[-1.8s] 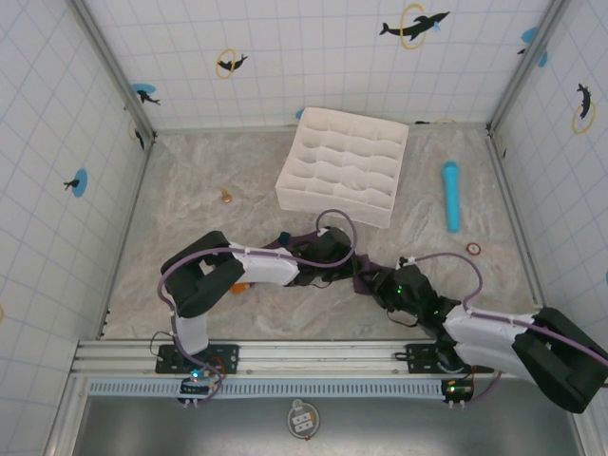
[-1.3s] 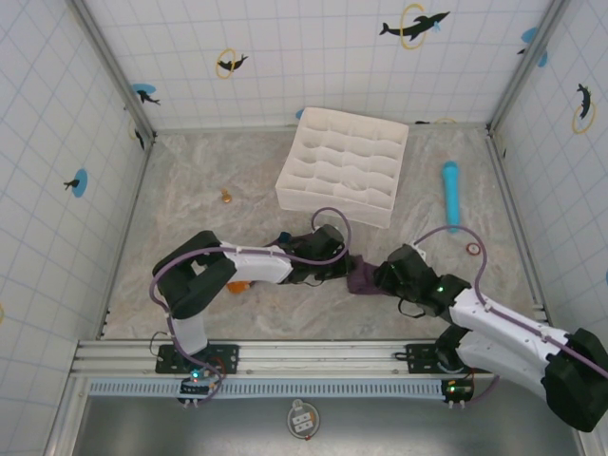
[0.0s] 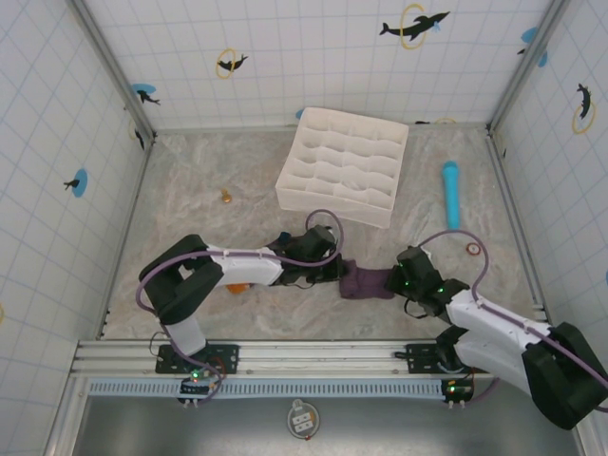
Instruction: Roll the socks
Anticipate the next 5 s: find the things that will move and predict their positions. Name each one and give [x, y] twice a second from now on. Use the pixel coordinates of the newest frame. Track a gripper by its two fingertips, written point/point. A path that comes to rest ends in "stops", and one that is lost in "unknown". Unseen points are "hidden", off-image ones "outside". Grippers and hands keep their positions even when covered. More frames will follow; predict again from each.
purple sock with tan patches: [367, 281] [353, 276] [345, 273] [344, 273] [344, 273] [344, 272] [346, 271] [348, 272] [350, 274] [352, 280] [358, 284]
robot's left gripper: [344, 272]/[345, 272] [330, 276]/[332, 276] [317, 275]/[318, 274] [316, 274]/[317, 273] [316, 275]/[317, 274] [316, 276]/[318, 275] [317, 277]/[319, 276] [315, 277]/[320, 274] [303, 281]/[324, 268] [304, 278]/[324, 266] [323, 283]/[337, 276]
robot's right gripper: [392, 277]/[393, 277] [373, 259]/[374, 259] [358, 251]/[367, 251] [343, 246]/[366, 238] [341, 299]/[361, 282] [326, 301]/[342, 285] [321, 294]/[337, 280] [324, 286]/[327, 284] [331, 284]/[334, 283] [340, 288]/[342, 289] [345, 291]/[347, 292]

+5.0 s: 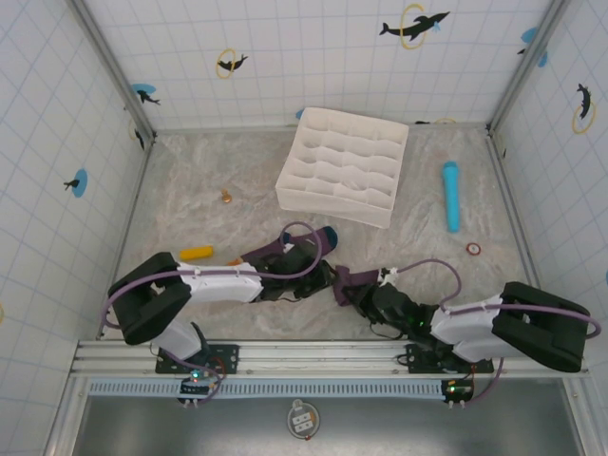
purple sock with tan patches: [358, 284] [360, 285] [366, 284] [361, 280] [344, 267] [342, 264] [344, 263] [344, 262] [344, 260] [344, 259] [338, 255]
robot's left gripper: [323, 283]/[337, 275] [335, 288]/[349, 283] [348, 283]/[351, 282] [342, 278]/[346, 277] [322, 269]/[325, 267] [323, 268]/[326, 266] [323, 268]/[326, 266] [323, 267]/[325, 265] [312, 271]/[332, 257] [311, 265]/[332, 252] [310, 265]/[331, 256]
robot's right gripper: [345, 291]/[347, 292] [352, 292]/[354, 294] [356, 290]/[361, 295] [367, 276]/[382, 281] [372, 280]/[389, 281] [333, 290]/[350, 276] [327, 283]/[344, 269] [334, 276]/[337, 274] [336, 275]/[339, 274] [343, 281]/[345, 282] [332, 275]/[334, 275]

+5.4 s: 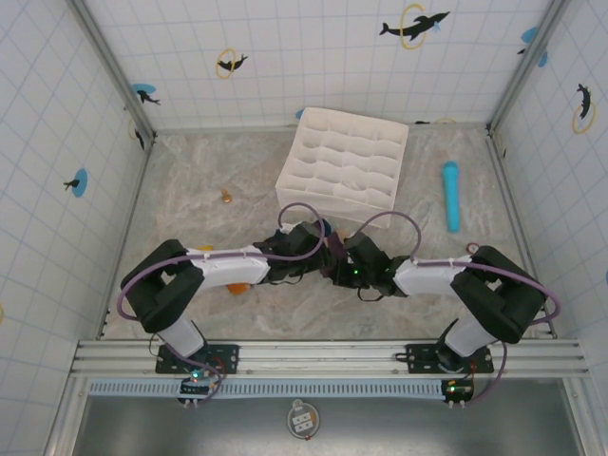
purple sock with tan patches: [335, 254] [334, 253] [339, 252] [348, 263] [349, 266] [351, 269] [355, 267] [359, 265] [362, 263] [356, 263] [351, 263]
robot's left gripper: [310, 261]/[329, 254] [316, 255]/[326, 251] [325, 253]/[328, 252] [335, 266]/[338, 265] [338, 272]/[341, 270] [339, 272]/[342, 271] [332, 273]/[350, 266] [331, 273]/[352, 265] [339, 268]/[355, 263] [348, 265]/[352, 264] [336, 260]/[341, 258]
robot's right gripper: [332, 276]/[334, 276] [331, 274]/[333, 274] [333, 267]/[351, 264] [343, 287]/[363, 275] [340, 284]/[360, 272] [339, 283]/[357, 274] [347, 277]/[351, 276] [357, 275]/[360, 276] [356, 276]/[358, 278] [354, 276]/[357, 279] [344, 274]/[362, 271]

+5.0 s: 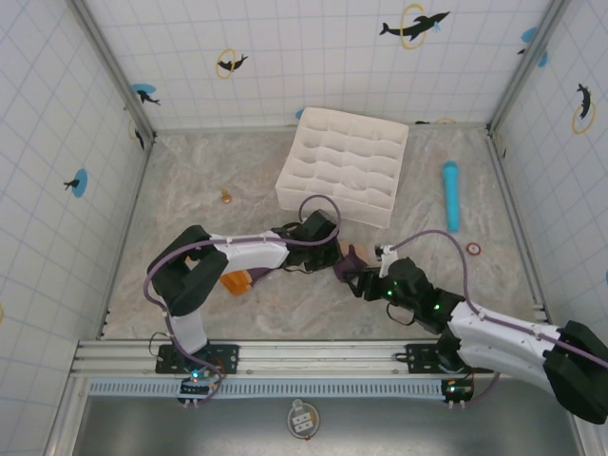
purple sock with tan patches: [351, 263] [344, 269] [340, 273] [340, 269] [348, 265] [353, 266] [356, 266] [357, 266] [355, 264] [352, 266] [350, 265]
robot's left gripper: [336, 260]/[341, 258] [330, 266]/[335, 264] [328, 269]/[333, 267] [321, 272]/[336, 265] [318, 269]/[340, 259] [328, 268]/[345, 262] [337, 271]/[352, 266] [351, 265]/[352, 265] [347, 264]/[349, 263] [344, 267]/[346, 266] [342, 265]/[344, 265]
robot's right gripper: [344, 274]/[362, 271] [337, 288]/[360, 272] [328, 281]/[351, 267] [336, 276]/[341, 273] [348, 271]/[353, 271] [355, 272]/[358, 274] [356, 273]/[358, 276] [358, 271]/[361, 278] [354, 263]/[371, 268] [348, 271]/[373, 269] [346, 266]/[366, 265]

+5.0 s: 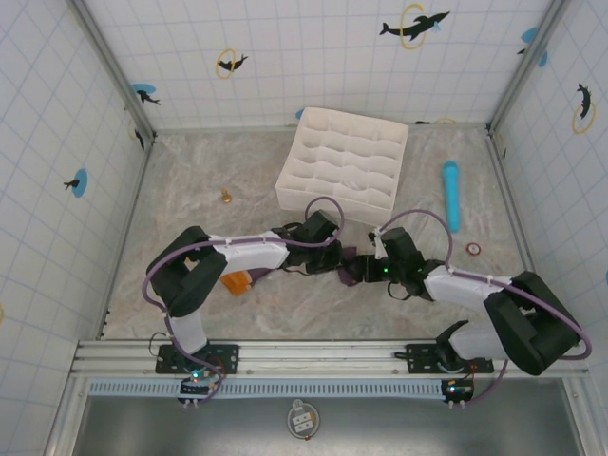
purple sock with tan patches: [350, 265] [350, 265] [350, 266] [353, 256] [359, 242] [365, 235] [374, 212] [384, 195] [387, 194] [390, 193] [392, 186]
robot's left gripper: [342, 265]/[344, 265] [341, 265]/[343, 265] [325, 266]/[349, 259] [307, 219]/[335, 212] [269, 173]/[293, 172] [262, 179]/[284, 180] [266, 176]/[280, 176] [268, 193]/[279, 193] [259, 185]/[284, 182] [271, 183]/[287, 180] [289, 191]/[289, 191]
robot's right gripper: [346, 266]/[367, 265] [347, 267]/[355, 267] [348, 267]/[352, 267] [354, 256]/[358, 256] [363, 244]/[367, 244] [367, 245]/[372, 244] [376, 213]/[381, 213] [389, 197]/[395, 197] [390, 201]/[396, 200] [394, 194]/[400, 194] [396, 182]/[401, 180]

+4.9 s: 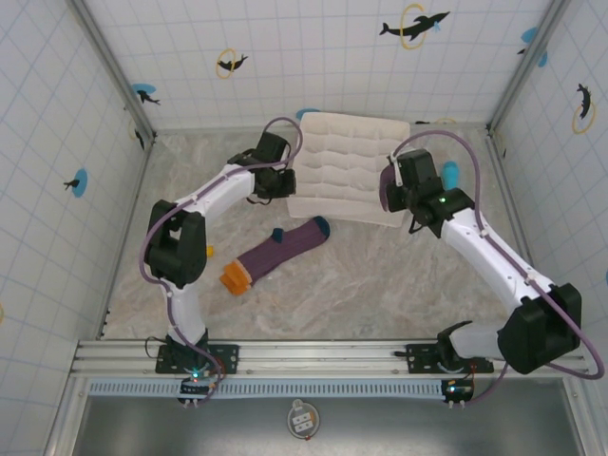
purple sock with tan patches: [392, 187] [391, 180] [367, 190] [361, 195] [362, 196] [360, 197] [359, 201] [360, 203] [361, 203] [362, 201] [363, 193]
robot's right gripper: [396, 186]/[401, 184] [397, 166]/[402, 164] [372, 180]/[377, 177] [361, 184]/[365, 182] [359, 190]/[363, 188] [354, 192]/[357, 190] [354, 198]/[358, 195] [355, 199]/[359, 197] [357, 199]/[361, 198] [355, 196]/[368, 192] [354, 181]/[378, 175]

